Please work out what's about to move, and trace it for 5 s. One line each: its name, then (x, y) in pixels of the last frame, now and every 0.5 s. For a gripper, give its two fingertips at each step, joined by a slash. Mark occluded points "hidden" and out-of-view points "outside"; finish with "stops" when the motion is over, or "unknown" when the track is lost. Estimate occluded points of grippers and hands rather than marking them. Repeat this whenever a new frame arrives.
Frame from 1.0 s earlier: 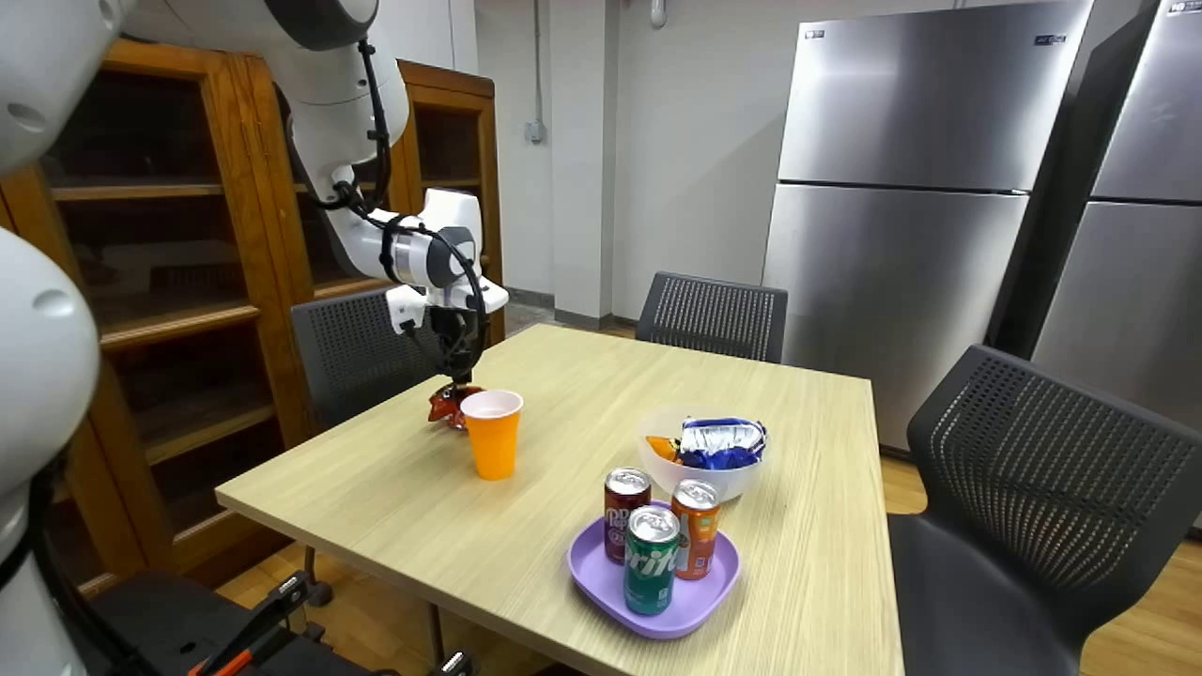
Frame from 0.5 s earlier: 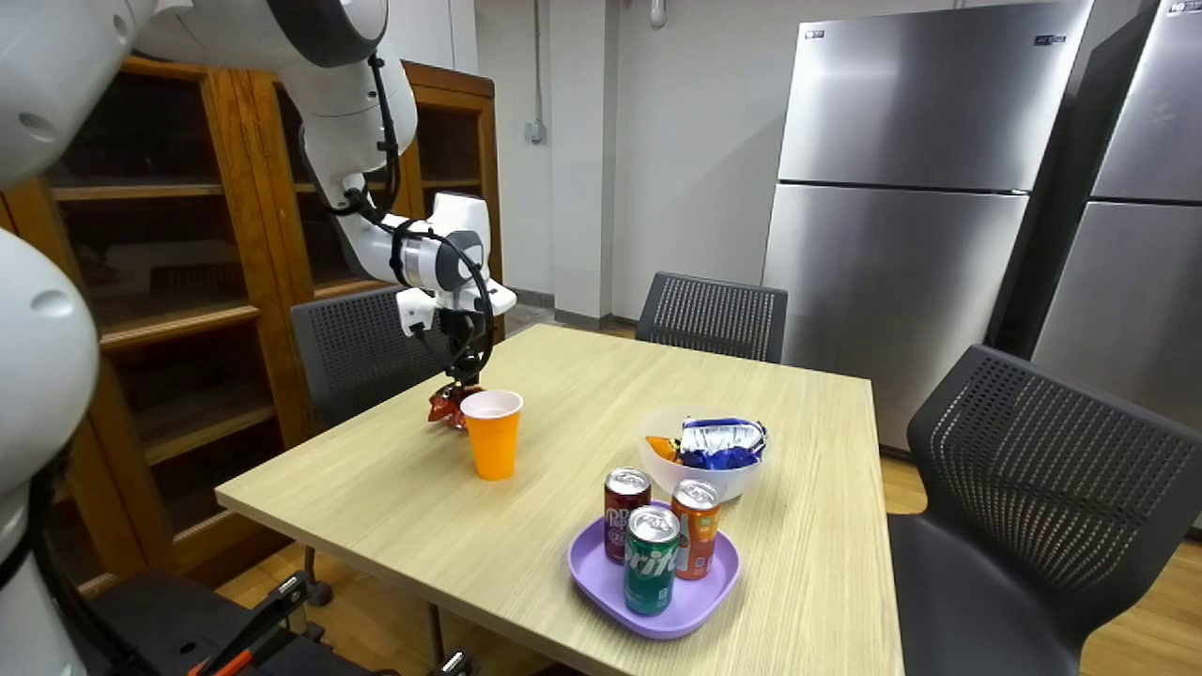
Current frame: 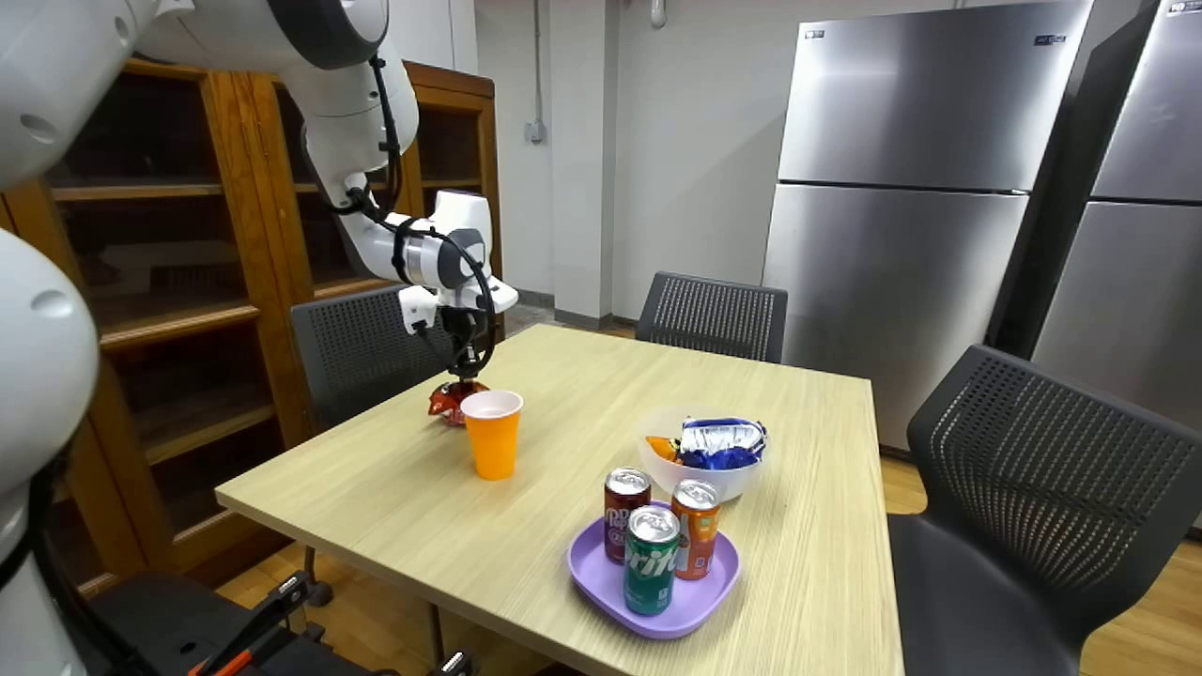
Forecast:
red snack bag: (462, 402) (464, 399) (483, 371) (507, 336) (560, 319) (605, 316) (643, 327) (662, 357) (665, 390) (671, 401) (679, 408)
gripper: (468, 390)/(466, 386) (467, 387)/(467, 387) (476, 360)/(476, 360) (507, 322)/(506, 321) (558, 303)/(558, 303) (605, 300)/(605, 300) (643, 313)/(643, 312) (660, 343)/(660, 343) (663, 378)/(663, 378) (665, 383)/(665, 382) (678, 390)/(678, 390)

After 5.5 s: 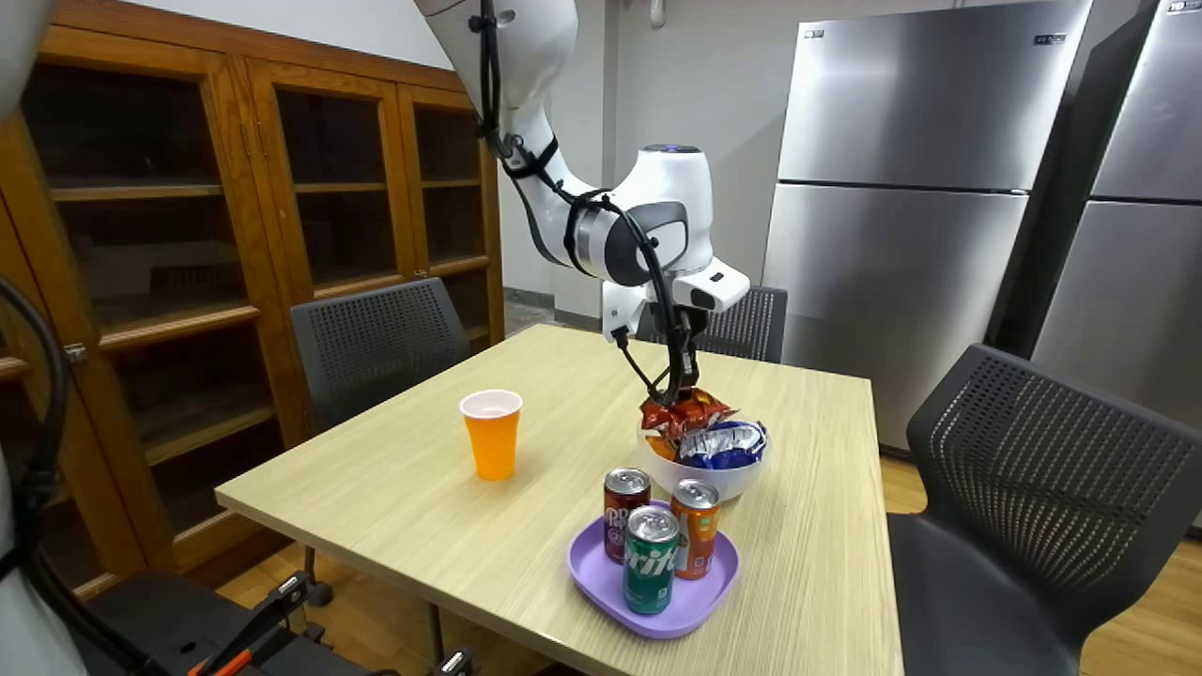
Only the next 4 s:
gripper: (684, 399)/(684, 399) (682, 411)/(682, 411) (682, 412)/(681, 409) (681, 405)/(675, 382) (675, 374)/(665, 341) (646, 329)/(628, 301) (601, 302)/(578, 279) (575, 298)/(548, 278) (576, 298)/(548, 278)

